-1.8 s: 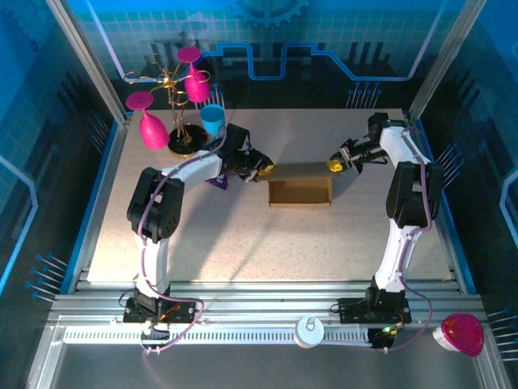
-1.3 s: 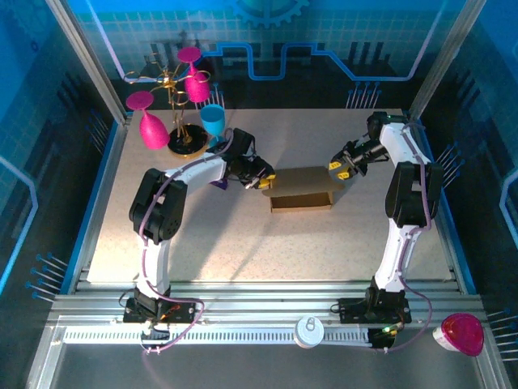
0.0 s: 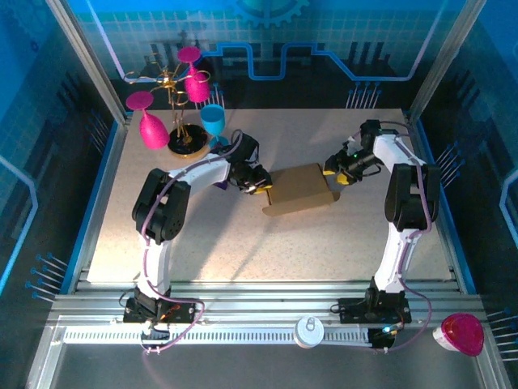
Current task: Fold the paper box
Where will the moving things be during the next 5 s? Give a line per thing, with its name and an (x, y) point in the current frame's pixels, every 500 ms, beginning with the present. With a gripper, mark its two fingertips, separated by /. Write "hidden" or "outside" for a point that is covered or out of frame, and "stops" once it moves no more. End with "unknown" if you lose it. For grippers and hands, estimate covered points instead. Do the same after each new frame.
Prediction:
brown cardboard box: (299, 190) (298, 190) (297, 190) (293, 189) (289, 187) (287, 185) (287, 182) (287, 181) (293, 180) (292, 178) (285, 177)
robot's left gripper: (264, 190)/(269, 187) (264, 191)/(268, 190) (262, 191)/(265, 190) (258, 190)/(260, 189) (257, 189)/(259, 188) (256, 187)/(257, 186) (256, 187)/(257, 186) (252, 185)/(259, 180) (239, 170)/(247, 157) (249, 189)/(253, 170) (264, 188)/(264, 170)
robot's right gripper: (324, 174)/(334, 181) (318, 175)/(329, 183) (318, 183)/(330, 193) (309, 180)/(317, 191) (300, 181)/(304, 188) (294, 178)/(300, 186) (292, 175)/(297, 182) (293, 174)/(298, 181) (305, 170)/(308, 180) (304, 170)/(306, 181) (297, 170)/(298, 182)

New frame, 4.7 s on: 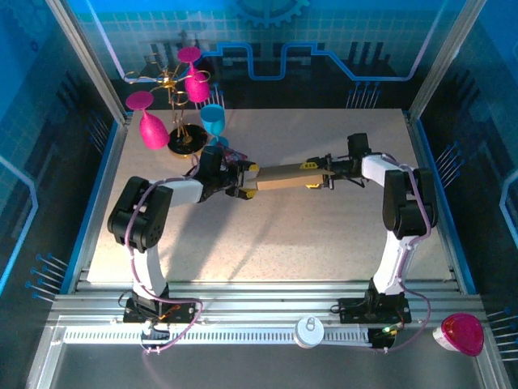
brown cardboard box: (290, 177) (284, 178) (281, 184) (274, 189) (264, 196) (260, 198) stops
robot's left gripper: (256, 189)/(258, 171) (266, 185)/(266, 171) (262, 188)/(261, 177) (256, 197)/(255, 186) (246, 207)/(247, 196) (237, 211)/(237, 200) stops
robot's right gripper: (300, 169)/(302, 181) (295, 170)/(296, 182) (298, 163)/(301, 184) (314, 152)/(318, 172) (306, 162)/(314, 162) (299, 182)/(306, 176) (293, 186)/(297, 181) stops

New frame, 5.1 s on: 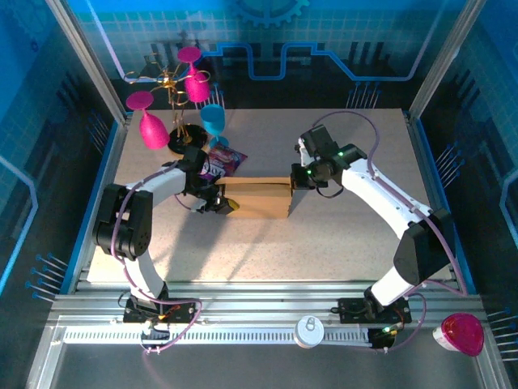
robot's left gripper: (237, 209)/(238, 199) (237, 209)/(238, 199) (237, 209)/(238, 198) (226, 211)/(228, 187) (211, 216)/(216, 193) (189, 176)/(198, 168) (209, 178)/(221, 183) (210, 184)/(219, 190) (215, 188)/(217, 189) (219, 184)/(221, 185) (221, 184)/(223, 184)

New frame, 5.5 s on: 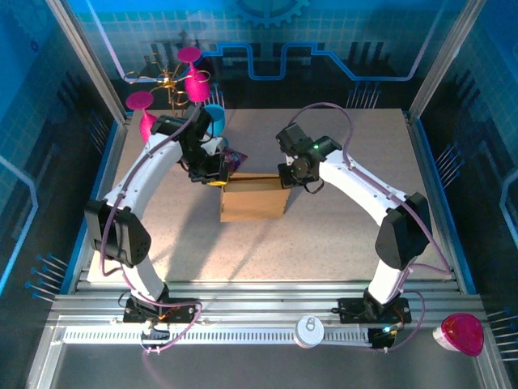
brown cardboard box: (254, 197) (255, 197) (255, 196) (256, 196) (258, 198) (262, 204) (268, 212) (272, 214) (271, 210) (265, 199) (265, 195)
robot's left gripper: (223, 184)/(226, 183) (223, 184)/(225, 183) (225, 182)/(228, 181) (228, 182)/(229, 181) (231, 182)/(232, 181) (231, 190)/(232, 190) (235, 206)/(235, 206) (237, 205)/(237, 205) (237, 207)/(238, 207) (232, 193)/(232, 193) (232, 193)/(232, 193)

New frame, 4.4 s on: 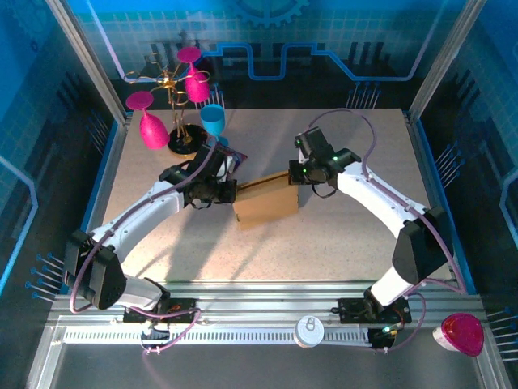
brown cardboard box: (265, 200) (264, 194) (269, 199) (273, 205) (277, 209) (279, 210) (279, 211) (276, 209) stops
robot's left gripper: (233, 196)/(233, 196) (232, 191)/(232, 191) (236, 193)/(236, 193) (240, 194)/(240, 194) (244, 196)/(244, 196) (245, 197)/(246, 197) (240, 200)/(247, 201) (228, 206)/(242, 197) (242, 213)/(246, 193) (243, 209)/(246, 192) (244, 205)/(245, 199)
robot's right gripper: (293, 175)/(294, 175) (292, 175)/(292, 175) (290, 184)/(300, 185) (295, 179)/(307, 193) (310, 188)/(317, 206) (306, 192)/(311, 216) (303, 198)/(305, 212) (302, 199)/(304, 211) stops

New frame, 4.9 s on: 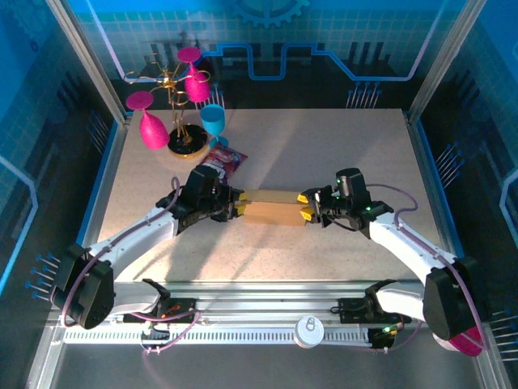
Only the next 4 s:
brown cardboard box: (274, 207) (274, 207) (274, 207) (274, 211) (269, 215) stops
robot's left gripper: (244, 206)/(245, 199) (244, 204)/(245, 201) (244, 205)/(245, 200) (242, 215)/(243, 210) (230, 243)/(234, 235) (160, 205)/(178, 180) (145, 220)/(174, 213) (153, 188)/(179, 180) (165, 177)/(191, 175)
robot's right gripper: (300, 199)/(302, 210) (302, 200)/(306, 211) (306, 202)/(308, 209) (307, 212)/(309, 216) (314, 230)/(322, 237) (357, 185)/(387, 197) (344, 202)/(373, 200) (339, 187)/(367, 185) (337, 184)/(365, 182)

